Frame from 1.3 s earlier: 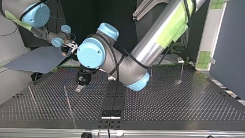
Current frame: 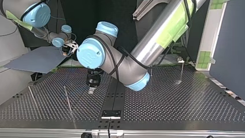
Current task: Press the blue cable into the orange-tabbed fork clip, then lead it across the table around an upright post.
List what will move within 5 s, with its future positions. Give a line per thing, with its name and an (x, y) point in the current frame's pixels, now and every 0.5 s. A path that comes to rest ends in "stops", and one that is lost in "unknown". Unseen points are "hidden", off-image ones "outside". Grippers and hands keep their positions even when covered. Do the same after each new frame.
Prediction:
robot's left gripper: (91, 89) (87, 88) (86, 87) (89, 84) (93, 86) (96, 83) (100, 76) (104, 69) (108, 62) (112, 56) (117, 49)

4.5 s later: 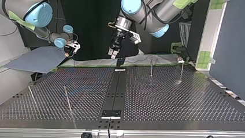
robot's left gripper: (112, 56) (117, 49) (121, 42) (126, 34) (134, 24) (133, 30) stops

